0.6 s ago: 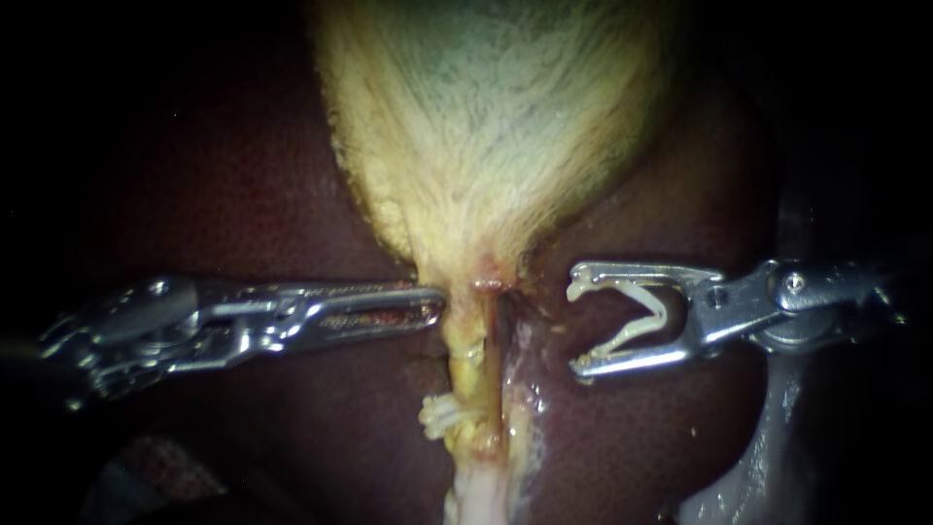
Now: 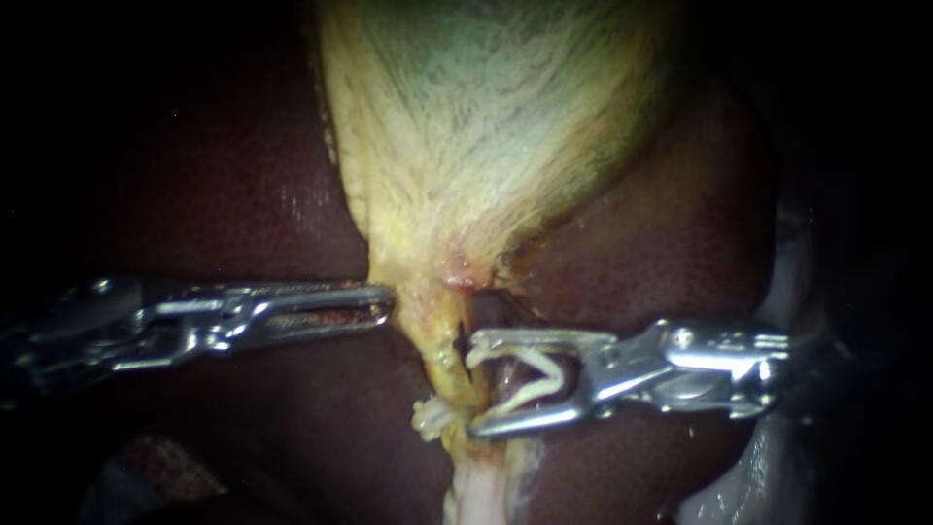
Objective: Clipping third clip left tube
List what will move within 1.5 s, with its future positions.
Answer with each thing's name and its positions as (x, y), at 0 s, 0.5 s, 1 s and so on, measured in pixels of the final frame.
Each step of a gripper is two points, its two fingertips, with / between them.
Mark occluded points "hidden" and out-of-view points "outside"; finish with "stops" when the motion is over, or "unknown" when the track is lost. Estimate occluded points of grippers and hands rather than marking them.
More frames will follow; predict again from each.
white surgical clip: (515, 381) (496, 367) (455, 385) (432, 388)
right gripper: (472, 338)/(471, 430) (461, 327)/(455, 408) (418, 351)/(415, 428) (391, 355)/(390, 429)

